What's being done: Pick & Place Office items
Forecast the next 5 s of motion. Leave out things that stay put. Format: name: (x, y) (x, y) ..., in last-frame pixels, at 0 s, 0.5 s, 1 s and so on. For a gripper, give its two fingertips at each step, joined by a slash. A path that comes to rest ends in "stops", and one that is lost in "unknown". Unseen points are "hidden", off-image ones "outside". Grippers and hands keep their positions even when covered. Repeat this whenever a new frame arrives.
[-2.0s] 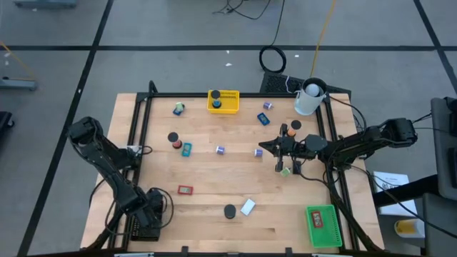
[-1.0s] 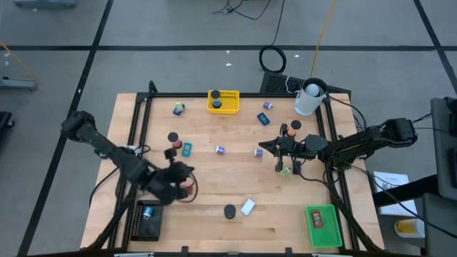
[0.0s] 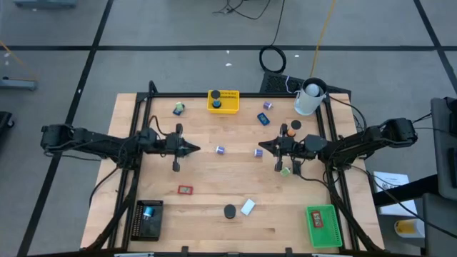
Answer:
robot's right gripper: (259, 142)/(259, 142) (256, 139)/(256, 138) (266, 156)/(267, 150) (256, 187)/(256, 173) (252, 211)/(247, 197) (251, 212)/(246, 201) (250, 211)/(245, 198) (249, 214)/(244, 203) (250, 210)/(248, 202) (275, 209)/(275, 203) (289, 211)/(291, 205)

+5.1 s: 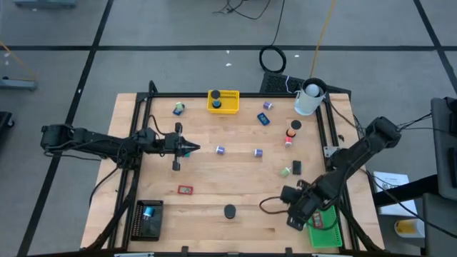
robot's right gripper: (290, 216)/(292, 208) (295, 226)/(299, 214) (295, 225)/(299, 212) (292, 219)/(293, 212) (279, 216)/(279, 208) (280, 216)/(282, 203) (281, 215)/(284, 202) (283, 213)/(284, 207) (295, 219)/(297, 213) (323, 222)/(329, 218) (319, 226)/(325, 221)

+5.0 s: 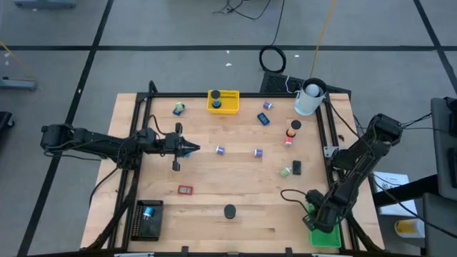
robot's left gripper: (201, 147)/(200, 148) (201, 147)/(200, 148) (201, 147)/(200, 148) (201, 147)/(200, 148) (201, 138)/(201, 140) (193, 132)/(194, 133) (173, 135)/(179, 141) (166, 131)/(178, 140) (167, 133)/(177, 141) (170, 135)/(177, 141) (188, 111)/(195, 117)
robot's right gripper: (319, 226)/(325, 221) (322, 229)/(331, 224) (314, 214)/(314, 213) (270, 165)/(270, 165) (260, 148)/(260, 148) (258, 147)/(258, 147) (255, 153)/(255, 152) stops

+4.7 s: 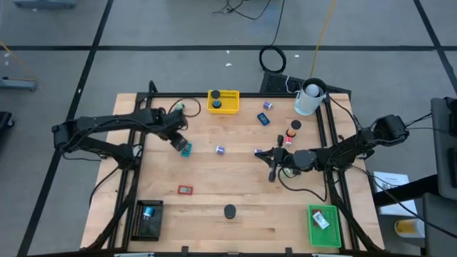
robot's left gripper: (173, 132)/(179, 138) (202, 101)/(209, 107) (221, 86)/(228, 91) (223, 86)/(229, 92) (224, 88)/(231, 94) (223, 89)/(230, 95) (224, 92)/(230, 98) (224, 91)/(232, 98) (222, 86)/(231, 95) (222, 85)/(226, 91) (223, 105)/(224, 106)

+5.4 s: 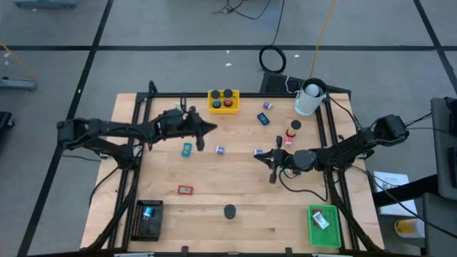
purple tape roll: (220, 150) (220, 150) (220, 150) (220, 150) (220, 150) (220, 151) (219, 152) (205, 159) (187, 170) (159, 194) hidden
robot's left gripper: (217, 127)/(217, 127) (212, 149)/(212, 150) (212, 148)/(213, 149) (220, 141)/(221, 151) (223, 143)/(223, 156) (223, 145)/(223, 154) (223, 149)/(222, 155) (213, 154)/(212, 161) (191, 167)/(189, 173) (168, 191)/(166, 198) (154, 209)/(154, 216)

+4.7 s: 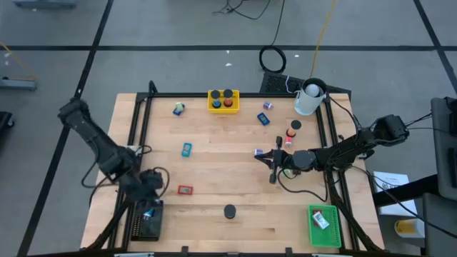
purple tape roll: (148, 206) hidden hidden hidden hidden hidden (146, 224) stops
robot's left gripper: (158, 200)/(158, 206) (152, 215)/(152, 221) (148, 218)/(149, 224) (145, 219)/(147, 225) (146, 218)/(148, 225) (142, 218)/(144, 229) (142, 223)/(142, 225) (158, 213)/(158, 215) (192, 191)/(192, 192) (201, 152)/(201, 152) (198, 145)/(198, 146)
robot's right gripper: (255, 157)/(255, 156) (255, 157)/(255, 156) (255, 157)/(255, 156) (255, 157)/(255, 156) (255, 157)/(255, 156) (255, 157)/(255, 156) (255, 157)/(255, 156) (254, 156)/(254, 155) (254, 153)/(254, 152) (255, 151)/(255, 151) (268, 144)/(268, 144)

